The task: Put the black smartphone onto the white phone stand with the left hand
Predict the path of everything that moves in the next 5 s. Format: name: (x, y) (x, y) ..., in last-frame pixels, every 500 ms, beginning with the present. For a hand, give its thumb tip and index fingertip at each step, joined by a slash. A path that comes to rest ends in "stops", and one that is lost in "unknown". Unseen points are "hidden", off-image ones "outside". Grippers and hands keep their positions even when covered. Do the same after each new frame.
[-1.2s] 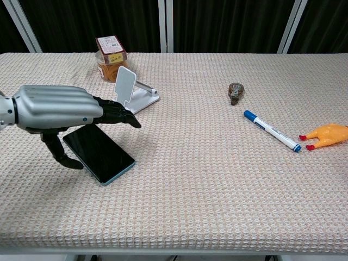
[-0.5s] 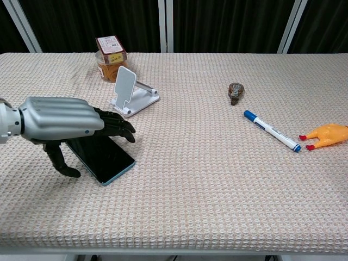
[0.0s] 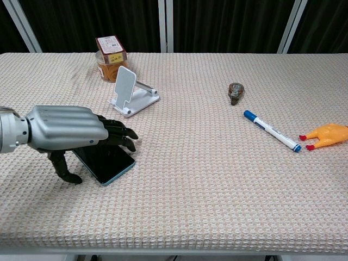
black smartphone: (98, 152) (97, 153) (99, 151) (101, 123) (84, 77) (74, 58) (109, 55) (114, 59) (115, 65) (117, 69) (122, 74)
left robot hand: (81, 181)/(134, 151) (83, 180)/(127, 155) (88, 172)/(127, 150) (95, 141)/(126, 110) (82, 85)/(95, 55) (78, 50)/(75, 34) (116, 43)/(108, 29) (123, 48)/(112, 33) (125, 55)/(113, 40) (128, 61)/(115, 44) (134, 67)/(120, 47)

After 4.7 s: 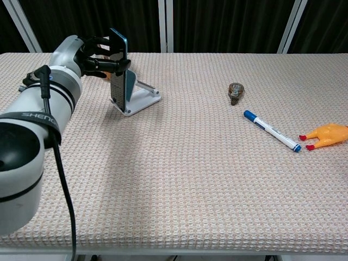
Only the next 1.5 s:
black smartphone: (119, 72) (124, 75) (133, 76) (133, 76)
left robot hand: (130, 64)/(116, 46) (136, 69)/(123, 48) (132, 74)/(123, 50) (132, 72)/(121, 44)

